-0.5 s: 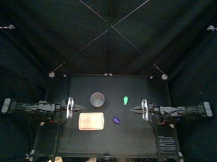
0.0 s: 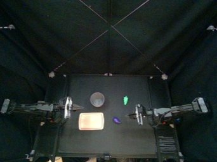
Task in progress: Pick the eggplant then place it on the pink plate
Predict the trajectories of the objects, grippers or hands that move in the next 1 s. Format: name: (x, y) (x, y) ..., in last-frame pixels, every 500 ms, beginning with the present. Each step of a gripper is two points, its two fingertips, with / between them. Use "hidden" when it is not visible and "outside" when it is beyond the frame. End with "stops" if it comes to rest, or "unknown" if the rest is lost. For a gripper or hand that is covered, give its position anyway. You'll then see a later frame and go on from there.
right gripper: (125, 116)/(125, 116) (122, 123)/(122, 114) (117, 125)/(118, 116)

